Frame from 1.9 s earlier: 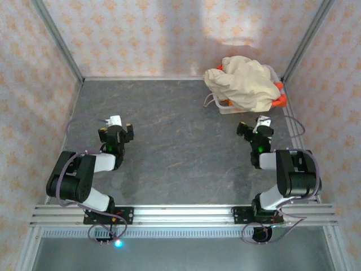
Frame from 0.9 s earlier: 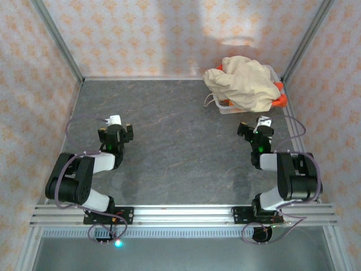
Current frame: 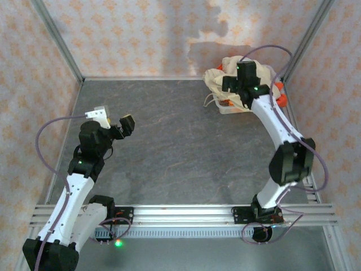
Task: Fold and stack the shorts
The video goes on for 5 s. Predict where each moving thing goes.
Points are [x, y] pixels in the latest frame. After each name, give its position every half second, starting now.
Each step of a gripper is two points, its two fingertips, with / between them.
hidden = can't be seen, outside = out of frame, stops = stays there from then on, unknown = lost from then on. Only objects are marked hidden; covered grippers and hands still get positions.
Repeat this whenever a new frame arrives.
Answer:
beige drawstring shorts: [241, 84] [237, 78] [229, 78] [207, 103] [185, 128] [185, 128] [185, 128] [185, 127] [181, 127] [167, 127] [158, 129]
robot's left gripper: [109, 119]/[129, 116] [113, 120]/[132, 117] [114, 119]/[133, 115] [109, 104]/[128, 99] [108, 104]/[127, 99] [115, 110]/[133, 105] [137, 133]/[153, 127] [166, 139]/[177, 135] [159, 116]/[159, 116] [124, 69]/[124, 69] [186, 94]/[202, 92]
robot's right gripper: [229, 82]/[250, 83] [230, 90]/[236, 90] [212, 59]/[212, 59] [195, 45]/[195, 45] [202, 65]/[222, 61] [219, 107]/[242, 99] [191, 137]/[209, 131] [190, 139]/[209, 133] [193, 138]/[212, 133] [193, 129]/[213, 124] [213, 133]/[234, 131]

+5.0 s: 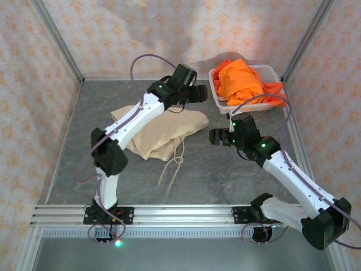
beige drawstring shorts: [158, 129] [160, 129] [160, 129] [155, 129] [151, 128] [146, 132] [146, 134] [146, 133] [144, 132] [140, 109] [136, 91]
robot's left gripper: [186, 94]/[202, 92] [140, 114]/[159, 110] [146, 149]/[158, 151] [152, 147]/[155, 148] [148, 115]/[148, 115] [130, 98]/[130, 98] [132, 109]/[132, 109] [131, 111]/[131, 111] [127, 110]/[127, 110] [102, 52]/[102, 52] [76, 30]/[76, 30]
robot's right gripper: [213, 133]/[234, 131] [201, 141]/[220, 139] [208, 135]/[227, 136] [208, 136]/[227, 136] [208, 130]/[226, 131] [197, 128]/[212, 124] [178, 149]/[189, 138] [177, 149]/[184, 139] [180, 137]/[180, 137] [186, 100]/[186, 100] [186, 91]/[186, 91]

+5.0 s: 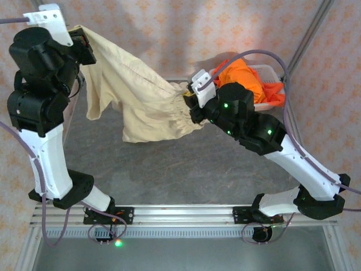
beige drawstring shorts: [136, 91] [141, 103] [164, 116] [174, 121] [174, 121] [174, 121] [174, 121] [165, 121] [163, 123] [160, 122] [151, 114]
robot's left gripper: [77, 30]/[77, 30] [87, 26]/[87, 26] [140, 63]/[144, 63] [130, 71]/[148, 69] [126, 132]/[145, 125] [130, 156]/[145, 149] [139, 156]/[141, 155] [121, 121]/[121, 121] [123, 138]/[123, 138] [123, 139]/[123, 139] [115, 126]/[115, 126]
robot's right gripper: [186, 91]/[186, 91] [201, 84]/[201, 84] [213, 103]/[213, 103] [207, 83]/[216, 82] [204, 94]/[223, 91] [204, 136]/[221, 133] [204, 135]/[221, 132] [201, 140]/[217, 134] [189, 165]/[197, 151] [188, 158]/[193, 148] [191, 147]/[191, 147]

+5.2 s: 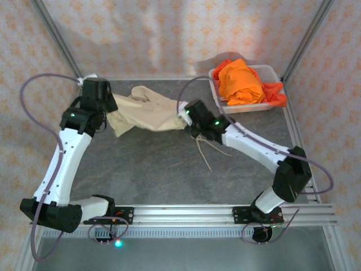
beige drawstring shorts: [147, 111] [144, 119] [151, 85] [147, 103] [147, 119] [149, 133] [149, 97] [144, 49] [141, 113] [146, 132] [146, 126]
robot's left gripper: [103, 100]/[103, 100] [99, 96]/[99, 96] [108, 40]/[108, 40] [74, 52]/[74, 52] [111, 116]/[111, 116] [107, 110]/[107, 110] [106, 47]/[106, 47] [78, 22]/[78, 22] [94, 86]/[94, 86] [104, 108]/[104, 108] [113, 88]/[113, 88]
robot's right gripper: [192, 122]/[192, 122] [199, 109]/[199, 109] [188, 60]/[188, 60] [199, 62]/[199, 62] [210, 131]/[210, 131] [206, 139]/[206, 139] [202, 85]/[202, 85] [206, 43]/[206, 43] [196, 102]/[197, 102] [201, 133]/[202, 133] [196, 123]/[199, 122]

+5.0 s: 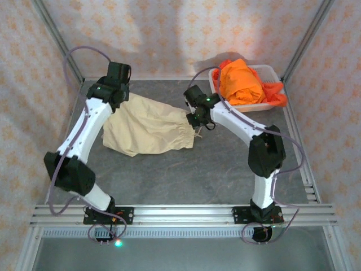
beige drawstring shorts: [146, 126] [146, 128] [146, 128] [149, 131] [163, 140] [164, 141] [165, 141] [165, 141] [165, 141] [165, 141] [176, 143]
robot's left gripper: [113, 88]/[113, 88] [114, 80]/[128, 82] [116, 111]/[136, 105] [124, 142]/[141, 134] [122, 147]/[138, 137] [133, 137]/[148, 127] [132, 148]/[148, 139] [126, 135]/[142, 126] [127, 133]/[143, 125] [127, 134]/[143, 126] [125, 131]/[141, 124]
robot's right gripper: [196, 123]/[198, 122] [190, 115]/[203, 111] [166, 130]/[182, 130] [176, 143]/[191, 146] [192, 150]/[208, 153] [183, 123]/[199, 127] [189, 124]/[204, 130] [204, 123]/[222, 128] [204, 140]/[218, 145] [205, 139]/[208, 140] [223, 140]/[224, 141]

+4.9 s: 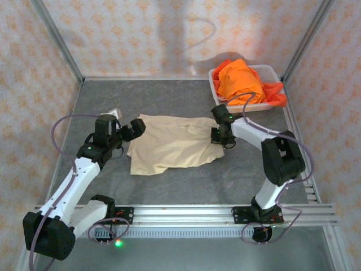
beige drawstring shorts: [174, 143] [191, 144] [207, 144] [209, 145] [202, 146] [198, 147] [198, 147] [197, 146] [192, 145] [188, 147] [190, 147]
robot's left gripper: [125, 132]/[142, 124] [124, 132]/[141, 124] [124, 132]/[141, 124] [124, 132]/[141, 125] [124, 134]/[141, 127] [147, 128]/[163, 123] [184, 128]/[197, 126] [187, 134]/[187, 134] [179, 132]/[179, 132] [165, 139]/[175, 138] [153, 121]/[171, 121]
robot's right gripper: [218, 141]/[219, 141] [252, 131]/[254, 130] [247, 120]/[249, 119] [219, 122]/[220, 122] [172, 147]/[187, 142] [189, 124]/[204, 130] [199, 141]/[214, 147] [201, 144]/[217, 150] [205, 144]/[222, 150] [205, 148]/[223, 152] [199, 137]/[212, 138]

